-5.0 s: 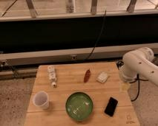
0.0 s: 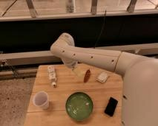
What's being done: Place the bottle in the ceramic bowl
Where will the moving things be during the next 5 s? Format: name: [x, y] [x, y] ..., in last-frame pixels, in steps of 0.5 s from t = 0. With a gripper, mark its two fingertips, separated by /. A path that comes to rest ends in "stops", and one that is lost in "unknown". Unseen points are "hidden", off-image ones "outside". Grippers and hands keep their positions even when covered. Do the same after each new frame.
robot's right gripper: [80, 75]/[68, 65] [76, 75]/[64, 66] [73, 76]/[60, 68] [72, 76]/[59, 70] [72, 77]/[59, 71] [72, 77]/[58, 72] [71, 77]/[57, 73] [71, 77]/[57, 75] [69, 77]/[55, 75] [68, 76]/[54, 76] [67, 76]/[53, 76]

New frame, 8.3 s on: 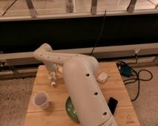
robot's right gripper: [64, 75]/[50, 76] [64, 75]/[50, 76] [64, 75]/[50, 76] [64, 75]/[50, 76] [62, 73]/[47, 75] [54, 68]/[40, 73] [48, 64]/[33, 70] [53, 66]/[39, 71] [57, 69]/[43, 73] [58, 71]/[44, 74] [60, 72]/[46, 75]

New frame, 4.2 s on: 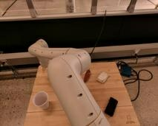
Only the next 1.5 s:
robot's right gripper: [58, 70]/[43, 73] [59, 71]/[45, 74] [60, 72]/[46, 76] [56, 74]/[49, 76]

